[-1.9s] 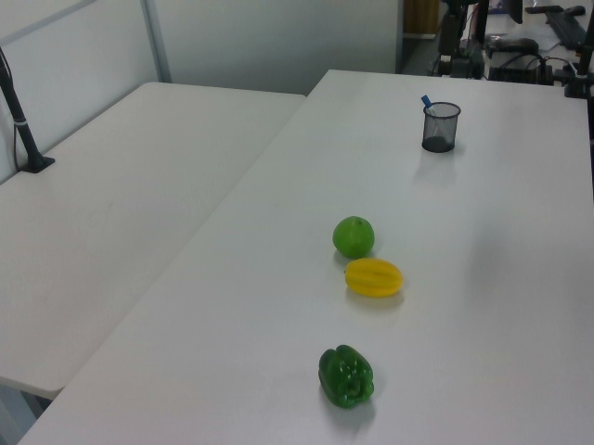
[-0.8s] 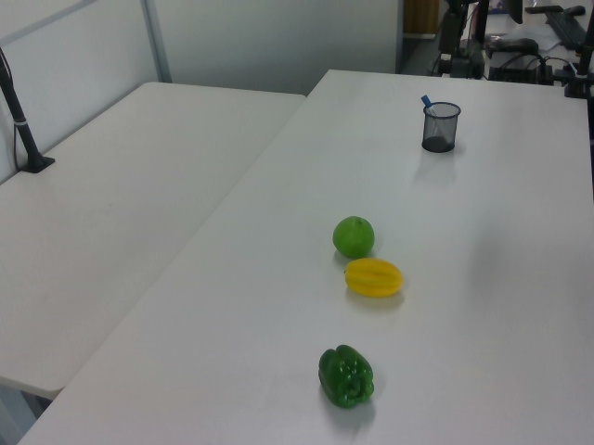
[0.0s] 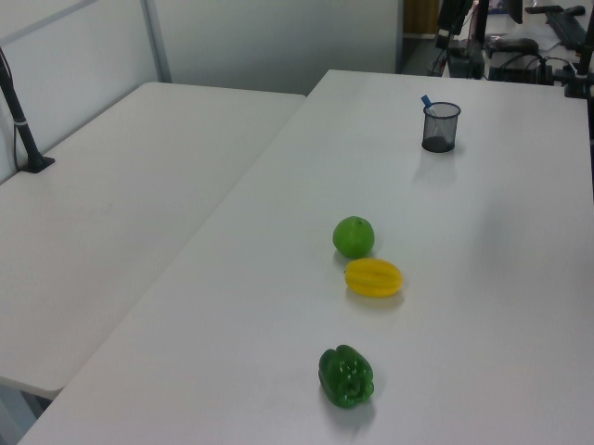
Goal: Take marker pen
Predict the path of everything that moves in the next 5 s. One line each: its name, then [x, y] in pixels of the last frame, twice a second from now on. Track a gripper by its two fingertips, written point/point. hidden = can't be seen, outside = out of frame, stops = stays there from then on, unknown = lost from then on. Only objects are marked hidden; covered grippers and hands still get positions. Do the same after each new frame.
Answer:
white marker with blue cap: [437, 121] [437, 121] [437, 121] [437, 121] [437, 121] [437, 121] [440, 121] [441, 104] [443, 66] [440, 62] [435, 101]
gripper: [454, 36]/[441, 49] [441, 34]/[423, 47] [439, 52]/[418, 65] [438, 75]/[422, 90] [426, 93]/[415, 105] [424, 100]/[418, 107] [425, 106]/[422, 110] [424, 95]/[422, 99] [429, 42]/[426, 45] [418, 34]/[416, 36] [409, 80]/[406, 82]

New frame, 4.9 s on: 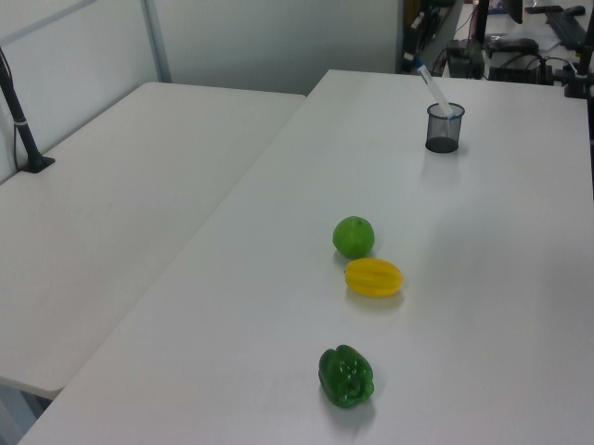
white marker with blue cap: [434, 89] [437, 156] [445, 231] [449, 259] [449, 257] [448, 253] [447, 249] [446, 254] stops
gripper: [409, 69]/[406, 71] [407, 143]/[404, 146] [412, 218]/[410, 222] [417, 248]/[416, 253] [414, 254]/[413, 259] [411, 253]/[409, 261] [410, 232]/[403, 261] [413, 195]/[402, 223] [446, 100]/[427, 122] [470, 49]/[447, 65] [476, 33]/[465, 44]

